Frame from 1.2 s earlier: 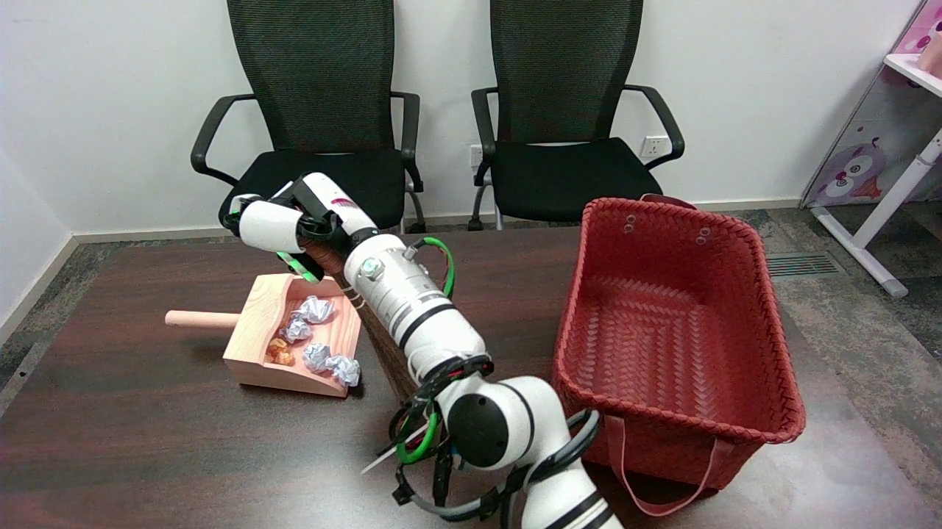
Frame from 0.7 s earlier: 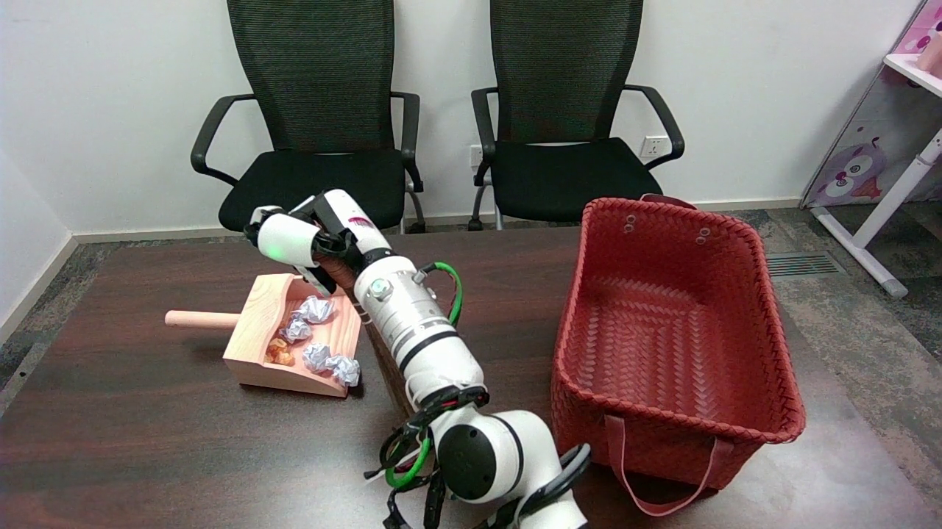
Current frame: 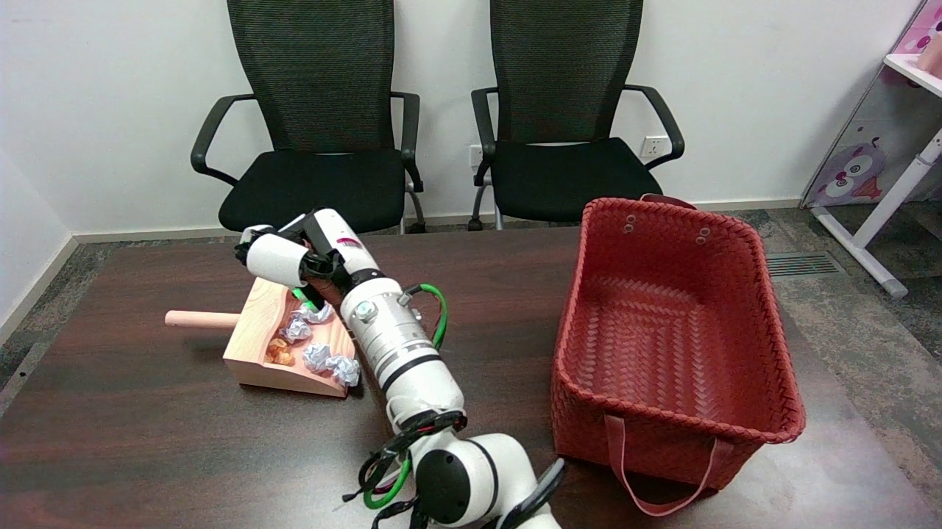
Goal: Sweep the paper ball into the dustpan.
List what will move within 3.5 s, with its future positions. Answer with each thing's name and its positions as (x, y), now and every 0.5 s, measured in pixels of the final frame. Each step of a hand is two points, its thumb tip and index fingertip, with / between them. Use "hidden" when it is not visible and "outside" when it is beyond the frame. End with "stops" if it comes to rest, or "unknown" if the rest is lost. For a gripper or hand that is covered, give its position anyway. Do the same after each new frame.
brown straw hand broom: (353, 344) (324, 338) (295, 332) (266, 326) (299, 296) (368, 268) (429, 256) (458, 247)
crumpled paper ball: (344, 370) (335, 367) (326, 364) (316, 361) stops
crumpled paper ball: (316, 357) (307, 355) (298, 352) (289, 350) stops
white five-fingered robot hand: (327, 291)/(315, 309) (311, 275)/(296, 295) (295, 260)/(277, 281) (280, 244)/(258, 267) (307, 217)/(288, 239) (364, 197)/(346, 218) (428, 188)/(410, 210) (459, 179)/(443, 200)

